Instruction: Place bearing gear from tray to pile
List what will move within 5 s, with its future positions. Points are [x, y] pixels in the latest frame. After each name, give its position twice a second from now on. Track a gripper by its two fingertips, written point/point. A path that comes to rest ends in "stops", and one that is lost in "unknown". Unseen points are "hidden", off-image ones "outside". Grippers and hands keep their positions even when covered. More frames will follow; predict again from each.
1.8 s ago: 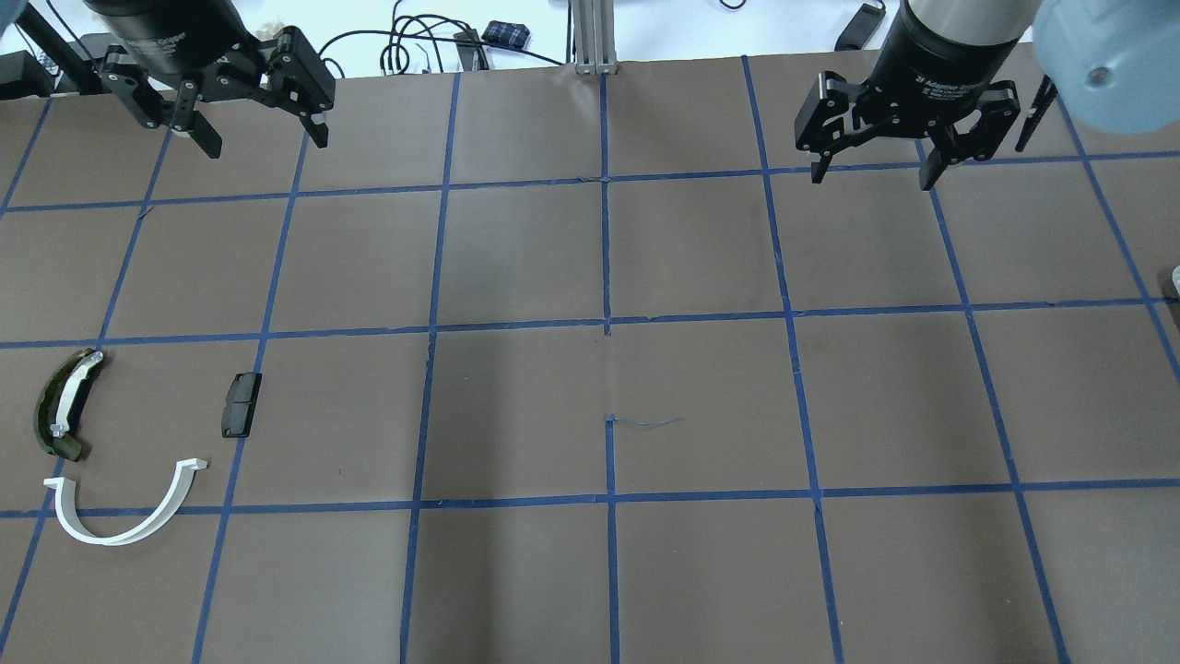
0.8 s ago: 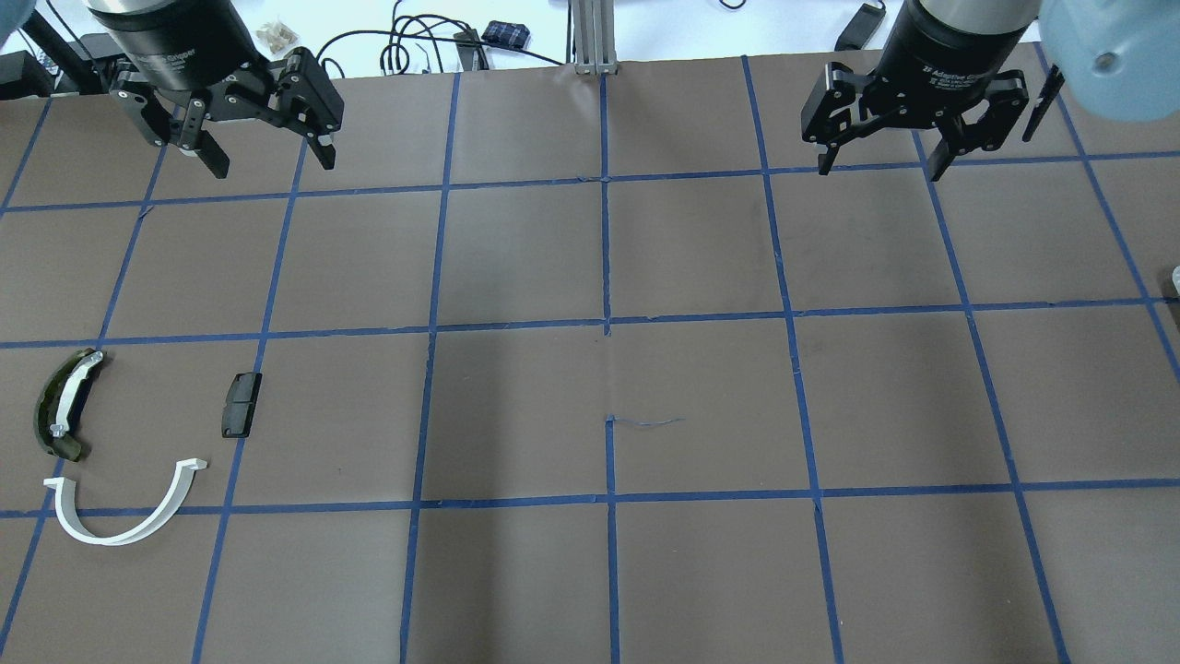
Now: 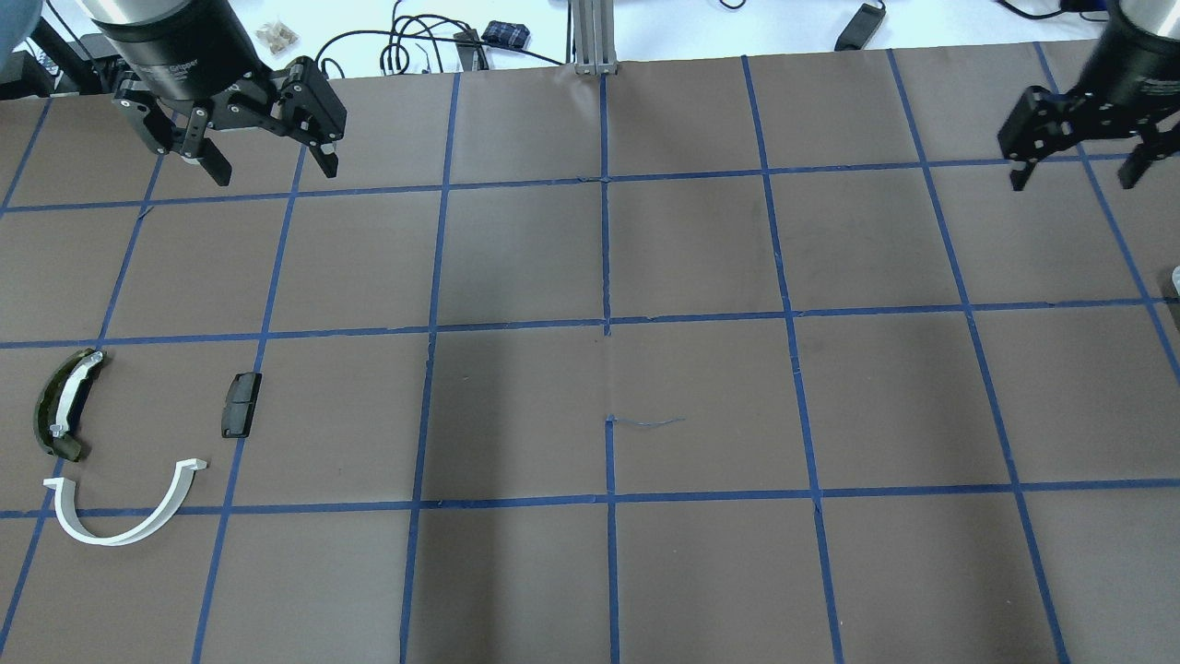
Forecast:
robot's right gripper: [1026, 183]/[1129, 181] outside outside outside outside outside outside outside outside outside outside

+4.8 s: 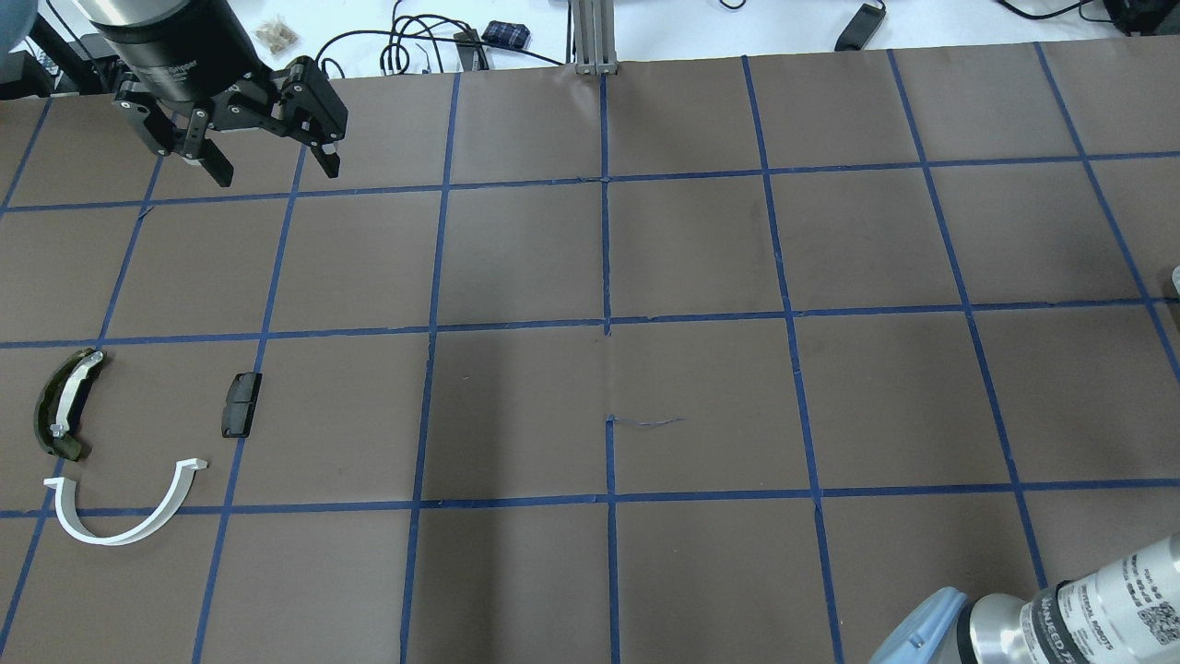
small black bearing gear: hidden hidden [1034, 177] [910, 187] [712, 229] [632, 277] [606, 297] stops
robot's left gripper: [236, 170]/[334, 163] [237, 170]/[334, 163] [237, 170]/[334, 163] [237, 171]/[335, 164] [237, 171]/[335, 164] [237, 171]/[335, 164] [237, 171]/[335, 164] [237, 171]/[335, 164] [282, 157]/[373, 148] [423, 239]/[497, 232] [507, 290]/[572, 279]
robot's right gripper: outside outside [1096, 179]/[1109, 183] [884, 179]/[896, 185] [697, 217]/[705, 223] [624, 280]/[632, 285] [614, 291]/[637, 305] [678, 236]/[741, 259] [873, 180]/[953, 194] [1112, 218]/outside outside

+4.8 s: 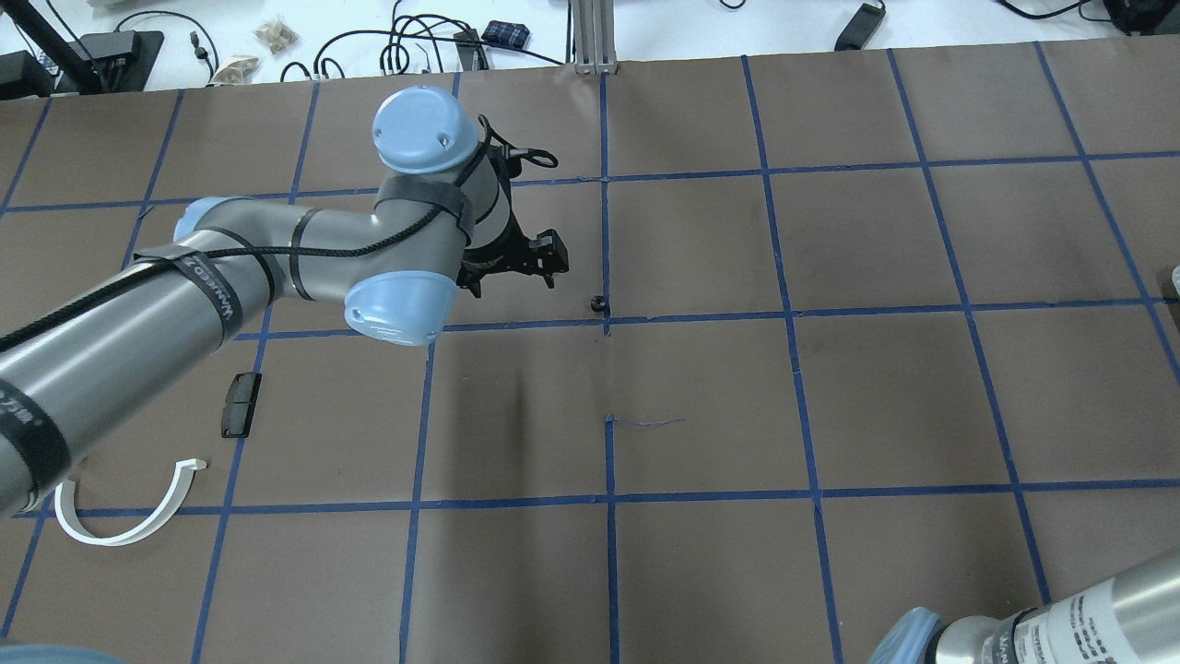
small black bearing gear: [599, 303] [599, 303] [599, 303] [599, 303] [599, 303] [598, 302] [551, 285] [402, 268] [263, 326] [154, 404] [149, 430]
small black bearing gear: hidden hidden hidden hidden hidden hidden hidden hidden [1008, 239] [840, 233] [658, 294]
robot's left gripper: [482, 283]/[548, 275] [548, 295]/[611, 283] [577, 301]/[634, 287] [586, 308]/[635, 298] [586, 310]/[615, 306] [590, 308]/[609, 306] [546, 284]/[567, 283] [394, 258]/[416, 259] [229, 320]/[250, 321] [143, 402]/[162, 402] [127, 420]/[153, 420]
robot's right gripper: outside outside outside outside outside outside outside [1162, 271]/outside [1013, 220]/[1032, 226] [819, 224]/[836, 233] [654, 288]/[667, 299]

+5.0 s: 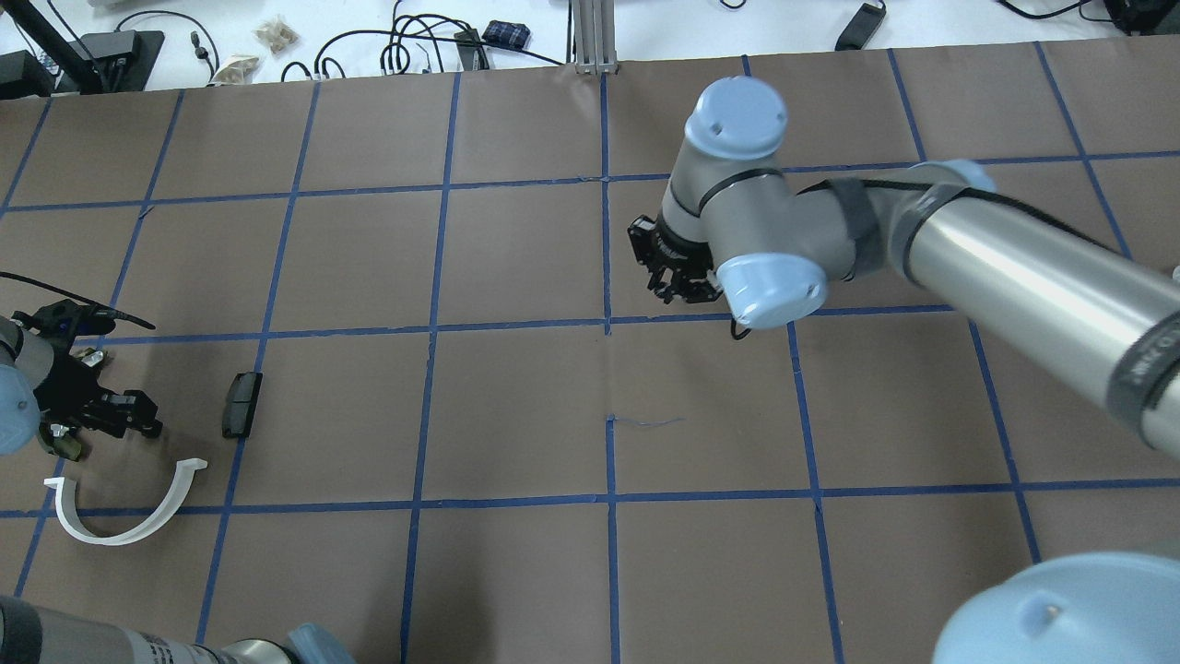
small black bearing gear: [660, 293] [613, 315] [608, 317] [608, 317] [608, 317] [608, 317] [608, 317] [608, 317] [608, 317] [608, 317] [581, 309]
robot's left gripper: [128, 421]/[153, 421] [128, 341]/[178, 346] [232, 284]/[292, 291] [370, 284]/[436, 286] [491, 299]/[557, 295] [561, 305]/[625, 301] [575, 318]/[635, 315] [580, 320]/[631, 318] [586, 318]/[631, 316] [595, 318]/[622, 317] [599, 312]/[615, 311]
robot's right gripper: [659, 284]/[672, 295] [608, 310]/[621, 322] [640, 264]/[695, 294] [790, 198]/[871, 217] [847, 210]/[949, 230] [830, 174]/[935, 188] [817, 186]/[920, 192] stops

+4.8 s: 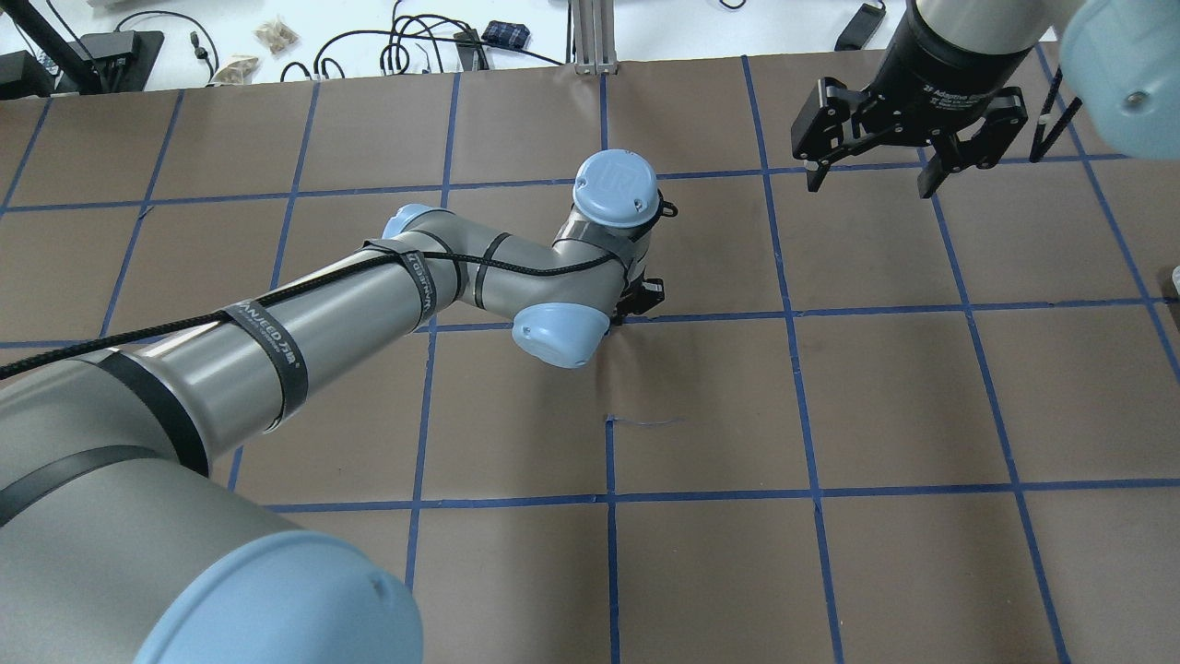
small black bearing gear: [608, 317] [525, 292] [438, 273] [312, 338] [186, 402] [139, 431] [157, 423] [164, 415] stops
robot's left gripper: [600, 316]/[616, 315] [576, 291]/[593, 291] [429, 265]/[447, 266] [246, 324]/[264, 326] [141, 404]/[158, 404] [135, 423]/[152, 423] [154, 415]/[171, 414] [154, 405]/[172, 405] [132, 387]/[171, 386] [113, 304]/[187, 305] [175, 221]/[266, 212]

